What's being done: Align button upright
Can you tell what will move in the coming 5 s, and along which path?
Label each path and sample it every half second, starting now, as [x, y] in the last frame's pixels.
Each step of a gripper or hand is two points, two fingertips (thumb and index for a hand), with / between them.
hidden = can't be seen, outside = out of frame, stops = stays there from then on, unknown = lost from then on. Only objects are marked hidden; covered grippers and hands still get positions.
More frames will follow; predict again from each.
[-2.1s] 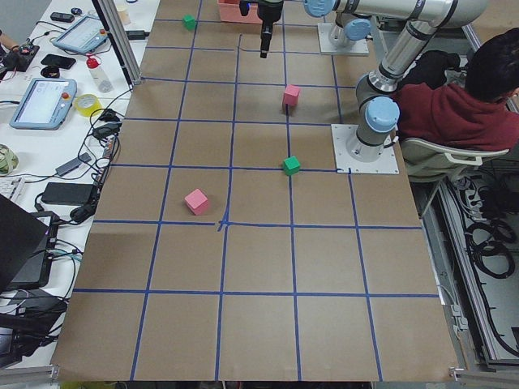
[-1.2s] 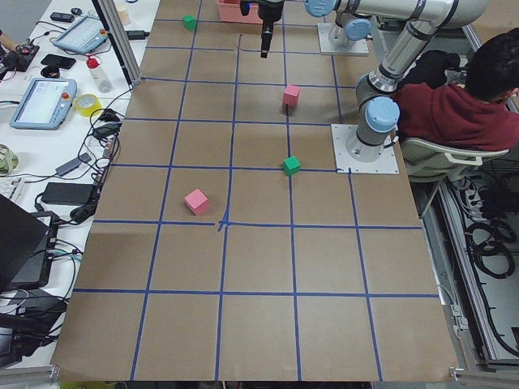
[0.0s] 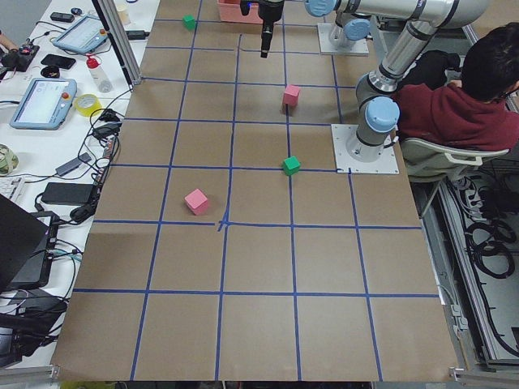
robot's right gripper: outside outside outside outside outside [249, 0]/outside [250, 5]/outside [250, 9]/outside [253, 6]/[254, 1] outside outside

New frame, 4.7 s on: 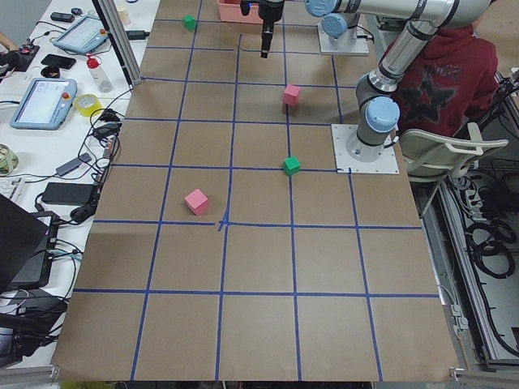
yellow-capped black push button: hidden hidden hidden hidden [229, 39] [228, 52] [227, 63] [226, 70] [225, 76] [225, 79] [225, 82]
robot's right gripper: outside outside outside [236, 21]/[236, 16] [235, 43]/[235, 39] [235, 56]/[235, 52] [232, 67]/[232, 62] [230, 73]/[230, 69] [229, 78]/[229, 74] stops

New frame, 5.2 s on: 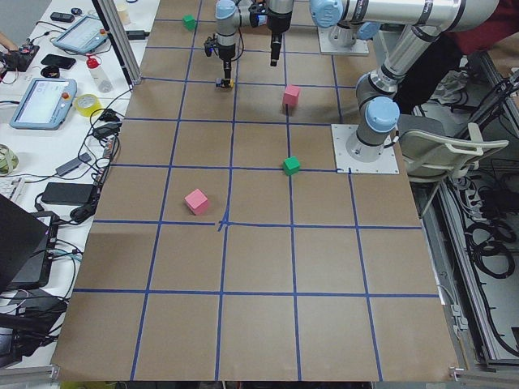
yellow-capped black push button: [225, 83] [225, 83] [225, 83] [225, 83] [225, 83] [225, 83] [225, 83] [225, 83] [225, 82] [223, 80] [218, 70]
human hand on the left: [18, 49]/[22, 53] [18, 49]/[22, 53] [18, 49]/[22, 53] [18, 49]/[22, 53] [17, 49]/[21, 53] [18, 47]/[22, 51] [30, 31]/[36, 31] [41, 16]/[49, 12] outside outside outside
robot's left gripper: [273, 67]/[274, 51] [275, 69]/[276, 53] [269, 71]/[270, 54] [259, 74]/[261, 60] [246, 74]/[248, 60] [234, 78]/[237, 64] [224, 83]/[227, 68] [225, 87]/[228, 73] [228, 89]/[231, 76] [229, 85]/[230, 79] [221, 73]/[223, 67]
robot's right gripper: [227, 81]/[227, 74] [232, 55]/[232, 42] [240, 17]/[239, 6] outside outside stops

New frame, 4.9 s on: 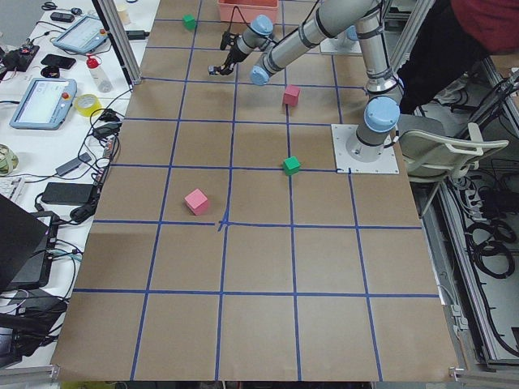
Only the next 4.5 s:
yellow-capped black push button: [217, 70] [226, 68] [231, 70] stops
human hand on the left: outside outside outside [53, 16]/[65, 10] [54, 16]/[66, 9] [55, 19]/[62, 13] [54, 19]/[61, 15] [52, 20]/[59, 17] [51, 21]/[58, 19] [53, 20]/[60, 16]
human hand on the right: outside outside outside outside [455, 18]/[455, 24] outside [440, 51]/[437, 56] outside outside outside
robot's left gripper: [222, 75]/[224, 69] [230, 66]/[229, 59] [241, 68]/[237, 62] [240, 73]/[236, 66] [237, 73]/[229, 61] [234, 61]/[226, 44] [249, 58]/[248, 41] [255, 63]/[257, 47] [248, 59]/[255, 43] [248, 58]/[255, 42]

